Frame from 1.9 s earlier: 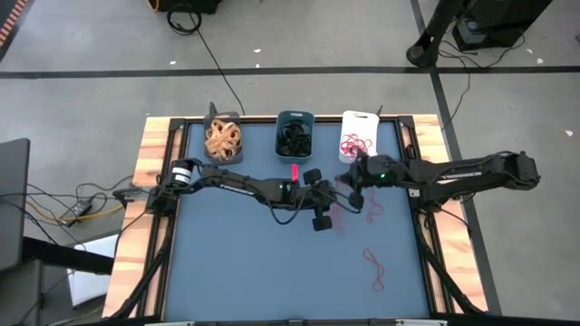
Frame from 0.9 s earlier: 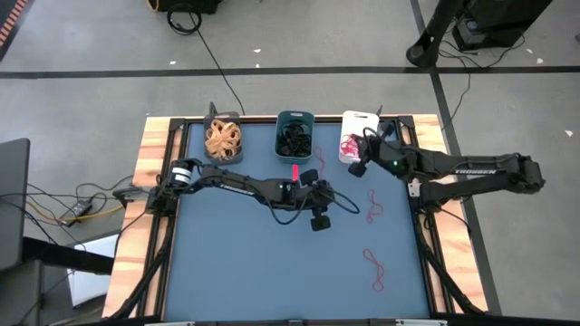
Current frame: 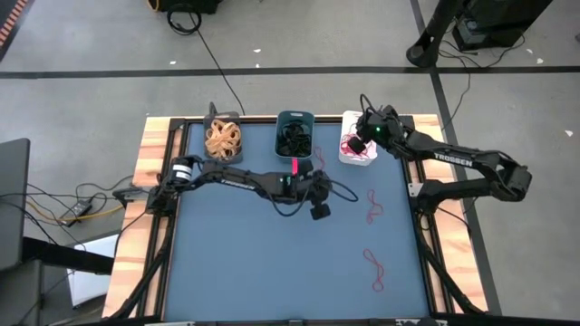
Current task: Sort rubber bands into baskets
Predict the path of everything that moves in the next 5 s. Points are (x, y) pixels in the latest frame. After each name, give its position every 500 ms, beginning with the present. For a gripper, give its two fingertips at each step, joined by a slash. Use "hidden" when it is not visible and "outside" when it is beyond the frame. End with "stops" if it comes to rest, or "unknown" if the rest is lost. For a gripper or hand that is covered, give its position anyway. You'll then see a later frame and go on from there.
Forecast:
robot's left gripper: (324, 183)/(327, 189) (321, 172)/(327, 181) (321, 170)/(328, 179) (321, 164)/(329, 172) (313, 163)/(320, 171) (321, 158)/(330, 166) (302, 159)/(310, 167) (313, 159)/(321, 167) (327, 166)/(335, 174) (322, 164)/(330, 172) (318, 169)/(323, 174)
robot's right gripper: (357, 124)/(363, 119) (360, 128)/(373, 118) (362, 131)/(377, 120) (358, 131)/(373, 121) (358, 134)/(372, 124) (358, 135)/(371, 125) stops

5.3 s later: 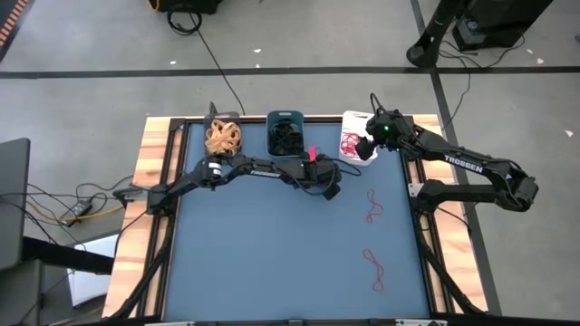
red rubber band: (319, 160) (319, 160) hidden hidden hidden hidden hidden (352, 145) stops
robot's left gripper: (320, 171)/(322, 174) (326, 178)/(326, 179) (328, 188)/(328, 188) (330, 189)/(330, 189) (333, 188)/(333, 188) (337, 187)/(337, 188) (336, 189)/(339, 198) (349, 200)/(351, 209) (358, 202)/(359, 211) (365, 208)/(366, 216) (364, 199)/(367, 207)
robot's right gripper: (357, 138)/(370, 128) (354, 146)/(366, 135) (348, 162)/(356, 150) (340, 197)/(341, 182) (335, 197)/(336, 188) (334, 190)/(334, 190) (343, 154)/(343, 154) (360, 125)/(360, 125) (357, 133)/(364, 127) (364, 144)/(373, 136) (364, 155)/(370, 148)

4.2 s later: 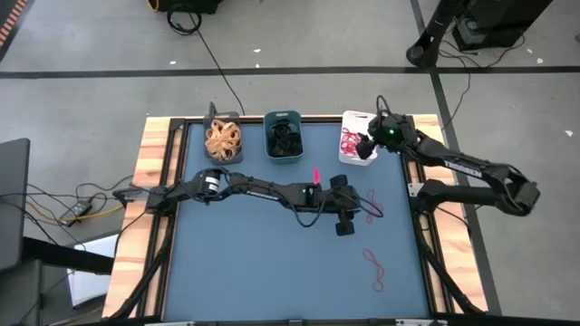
red rubber band: (373, 206) (373, 206) (373, 206) hidden hidden hidden hidden hidden (349, 142) stops
robot's left gripper: (358, 201)/(360, 210) (367, 203)/(369, 211) (362, 202)/(363, 210) (361, 206)/(362, 214) (350, 206)/(352, 215) (347, 207)/(349, 216) (347, 209)/(348, 218) (343, 212)/(343, 220) (329, 210)/(330, 217) stops
robot's right gripper: (357, 134)/(368, 125) (365, 150)/(372, 142) (365, 164)/(370, 157) (369, 189)/(374, 185) (370, 203)/(375, 199) (372, 207)/(374, 204) (360, 201)/(360, 201) (353, 158)/(353, 158) (360, 130)/(360, 130) (356, 138)/(361, 134) (354, 163)/(359, 157)

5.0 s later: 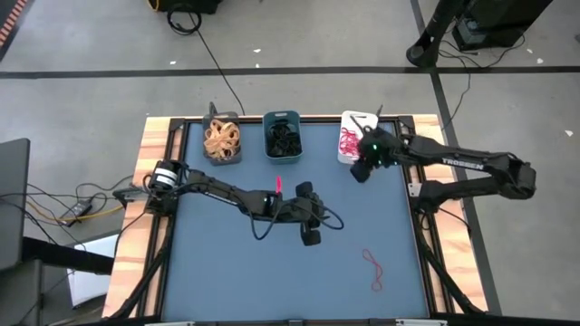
red rubber band: (373, 270) (373, 270) (373, 270) (373, 270) (373, 270) (373, 270) (369, 254) (363, 234) (360, 222) hidden (352, 140)
robot's right gripper: (354, 163)/(359, 157) (357, 215)/(360, 210) (366, 247)/(368, 244) (368, 258)/(369, 255) (368, 252)/(368, 249) (369, 262)/(372, 253) (370, 253)/(370, 253) (366, 237)/(366, 237) (364, 195)/(364, 195) (373, 145)/(373, 145) (367, 123)/(367, 123)

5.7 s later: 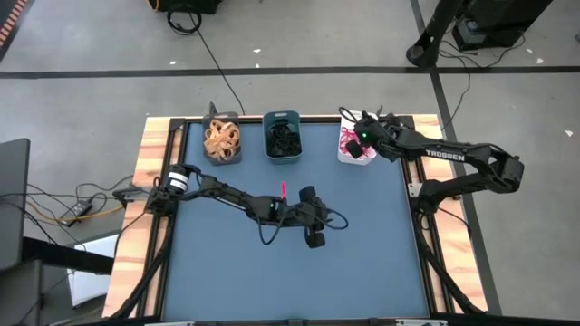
robot's left gripper: (331, 212)/(333, 219) (336, 204)/(337, 211) (339, 206)/(340, 212) (320, 193)/(320, 195) (275, 189)/(275, 190) (248, 190)/(248, 190) (236, 189)/(236, 190) (230, 190)/(230, 190) (229, 186)/(229, 186) (229, 187)/(229, 188) (231, 193)/(231, 193)
robot's right gripper: (362, 131)/(366, 129) (346, 135)/(354, 129) (346, 150)/(351, 143) (350, 182)/(350, 182) (344, 197)/(344, 197) (338, 206)/(338, 206) (354, 210)/(354, 210) (366, 205)/(366, 204) (367, 200)/(367, 200) (366, 197)/(366, 197) (369, 196)/(369, 196)

